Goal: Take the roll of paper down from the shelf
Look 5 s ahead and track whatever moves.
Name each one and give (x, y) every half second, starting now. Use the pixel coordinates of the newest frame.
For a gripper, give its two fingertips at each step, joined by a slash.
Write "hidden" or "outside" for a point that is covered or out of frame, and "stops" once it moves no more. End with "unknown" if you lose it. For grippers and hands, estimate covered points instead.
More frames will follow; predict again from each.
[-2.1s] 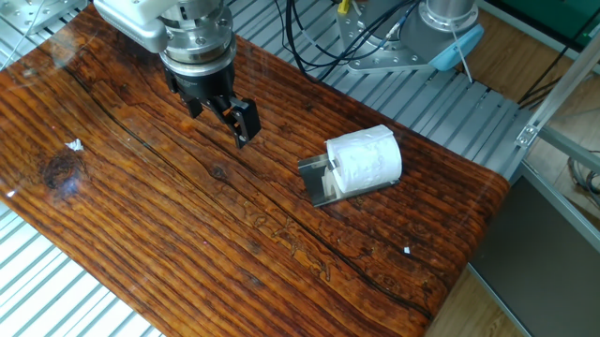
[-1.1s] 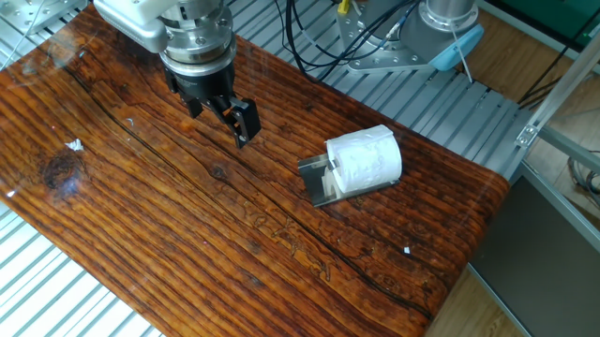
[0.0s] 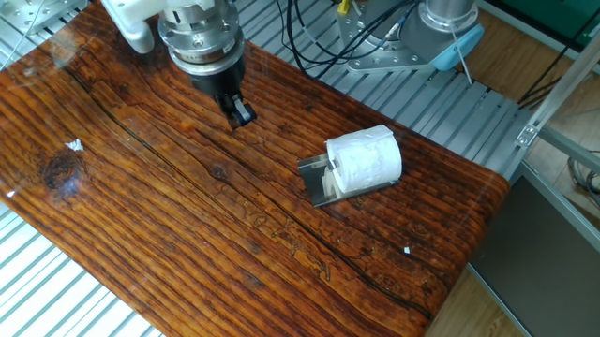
gripper: (238, 122)/(237, 122) (239, 123)/(238, 122) (247, 137)/(240, 128) (265, 156)/(253, 139) (276, 160)/(261, 140) (288, 152)/(274, 132) (297, 145)/(285, 127) (298, 142)/(288, 127) (295, 143)/(286, 130) (294, 142)/(284, 129) (305, 139)/(295, 127)

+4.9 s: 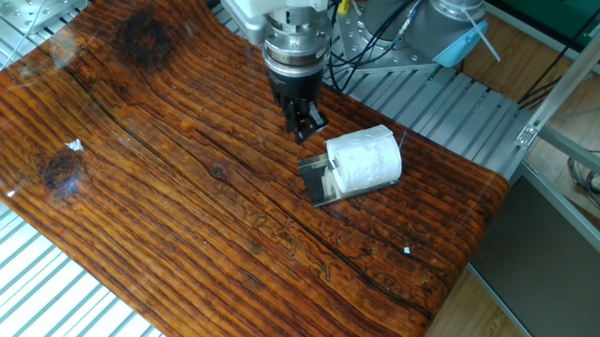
gripper: (304, 140)/(293, 128) (310, 143)/(294, 125) (330, 152)/(312, 132) (347, 155)/(329, 134) (337, 151)/(320, 132) (351, 141)/(334, 124) (368, 146)/(342, 122) (366, 151)/(338, 126) (358, 155)/(331, 128) (352, 153)/(330, 129) (347, 148)/(328, 127)

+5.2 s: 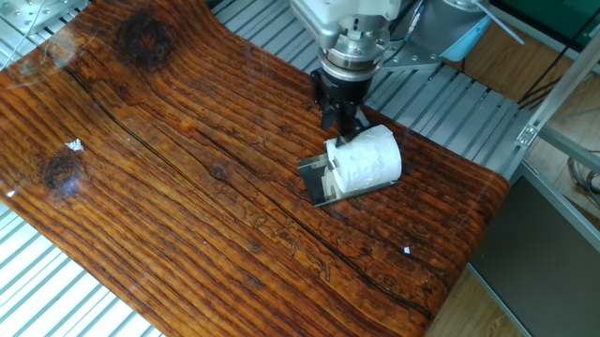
gripper: (341, 143)/(328, 128) (335, 139)/(330, 128) (352, 147)/(340, 123) (364, 145)/(342, 112) (369, 147)/(344, 114) (375, 154)/(350, 120) (378, 157)/(355, 125) (382, 158)/(361, 128) (382, 156)/(362, 130) (376, 152)/(366, 139) (374, 147)/(372, 144)

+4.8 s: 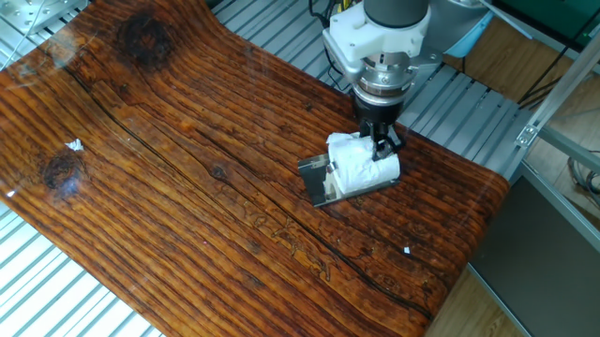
white paper roll: (363, 160) (361, 157) (354, 152) (350, 151) (342, 152) (334, 157) (324, 159) (313, 160) (305, 161) (296, 163) (289, 162)
metal paper roll holder: (349, 172) (349, 172) (347, 171) (347, 170) (347, 170) (347, 170) (345, 170) (343, 169) (342, 168) (341, 167) (337, 165)
gripper: (374, 150)/(369, 143) (372, 144)/(372, 144) (365, 139)/(365, 138) (360, 136)/(360, 136) (352, 134)/(352, 134) (343, 141)/(343, 140) (334, 141)/(333, 140) (322, 141)/(321, 140) (313, 143)/(312, 143) (304, 145)/(304, 144) (296, 143)/(296, 143)

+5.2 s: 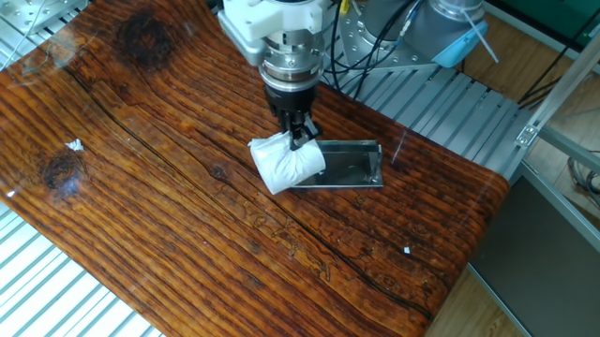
white paper roll: (287, 161) (286, 160) (282, 160) (275, 160) (272, 162) (275, 164) (268, 162) (263, 159) (259, 156) (256, 155) (252, 157)
gripper: (293, 142)/(293, 142) (291, 142)/(291, 142) (290, 141)/(290, 140) (279, 142)/(279, 141) (281, 144)/(281, 144) (283, 146)/(282, 146) (275, 143)/(274, 143) (268, 140)/(268, 139) (264, 136)/(264, 135) (263, 134)/(262, 134) (259, 137)/(258, 137)

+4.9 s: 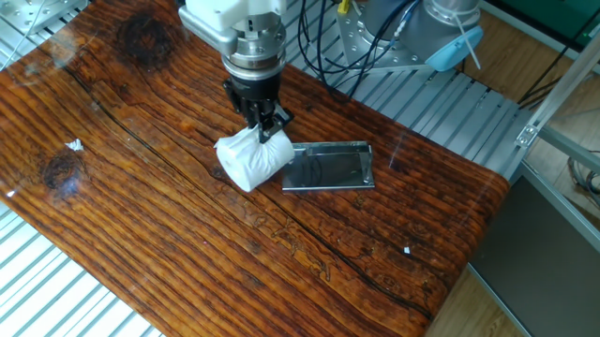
white paper roll: (254, 156) (244, 160) (238, 161) (230, 161) (228, 158) (227, 154) (230, 159) (227, 160) (228, 157) (231, 153) (235, 149)
gripper: (261, 136)/(260, 136) (251, 139)/(250, 139) (246, 140)/(246, 140) (234, 140)/(234, 140) (234, 136)/(233, 136) (232, 134)/(232, 134) (234, 138)/(233, 138) (232, 140)/(228, 139) (241, 139)/(225, 132) (250, 137)/(223, 127) (255, 131)/(224, 118)

